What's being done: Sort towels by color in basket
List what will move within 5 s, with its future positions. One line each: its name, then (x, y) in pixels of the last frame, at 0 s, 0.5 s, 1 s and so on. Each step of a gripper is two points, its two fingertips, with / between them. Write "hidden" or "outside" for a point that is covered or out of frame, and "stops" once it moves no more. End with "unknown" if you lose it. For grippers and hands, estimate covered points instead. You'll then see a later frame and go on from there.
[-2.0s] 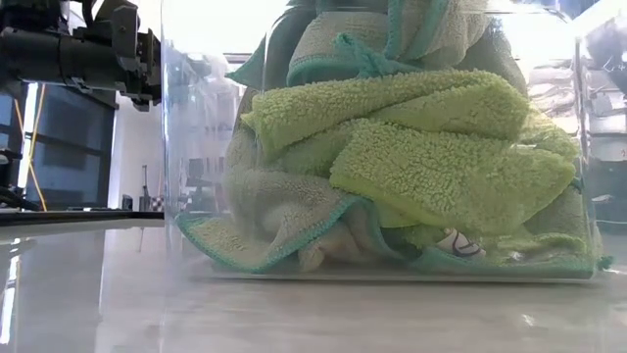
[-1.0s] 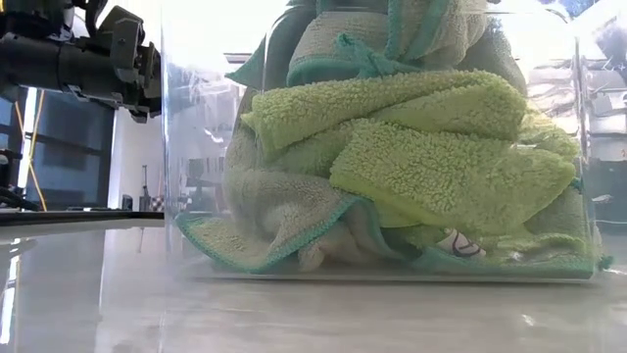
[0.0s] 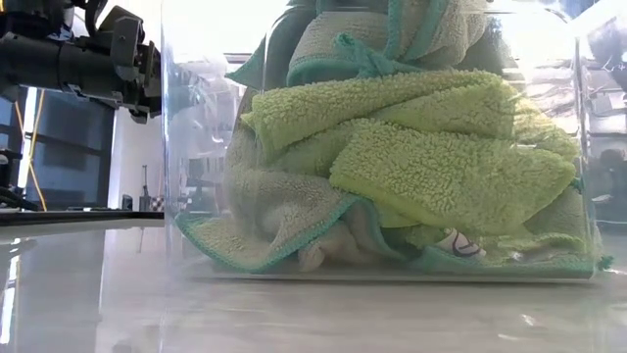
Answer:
robot's left gripper: (206, 99)/(209, 89) (206, 100)/(209, 90) (205, 105)/(208, 95) (205, 107)/(208, 98) (205, 107)/(208, 98) (204, 107)/(208, 99) (204, 112)/(207, 103) (202, 120)/(205, 111) (202, 121)/(205, 112) (198, 127)/(200, 119) (201, 116)/(203, 107)
robot's right gripper: (303, 146)/(305, 146) (303, 180)/(305, 181) (327, 134)/(327, 134) (353, 175)/(353, 175) (312, 143)/(312, 144) (295, 171)/(295, 171) (316, 124)/(316, 124) (363, 171)/(363, 171) (348, 136)/(349, 136) (396, 109)/(396, 110) (477, 81)/(477, 81)

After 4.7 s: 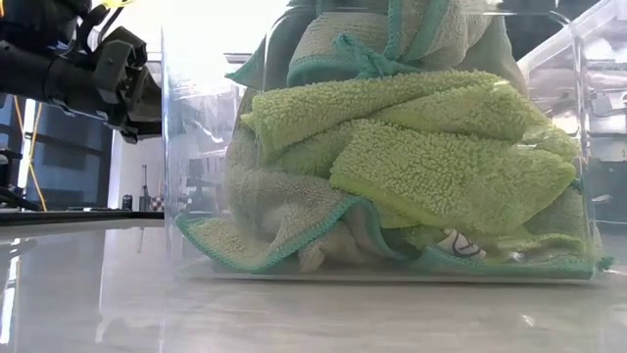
robot's left gripper: (198, 127)/(200, 119) (203, 108)/(205, 97) (200, 93)/(202, 81) (161, 92)/(156, 82) (153, 82)/(143, 77) (159, 93)/(151, 89) stops
robot's right gripper: (440, 104)/(440, 104) (496, 87)/(496, 87) (515, 122)/(515, 122) (512, 123)/(512, 123) (513, 124)/(512, 124) (513, 124)/(513, 124) (493, 112)/(493, 112) (477, 115)/(477, 115) (473, 120)/(473, 120) stops

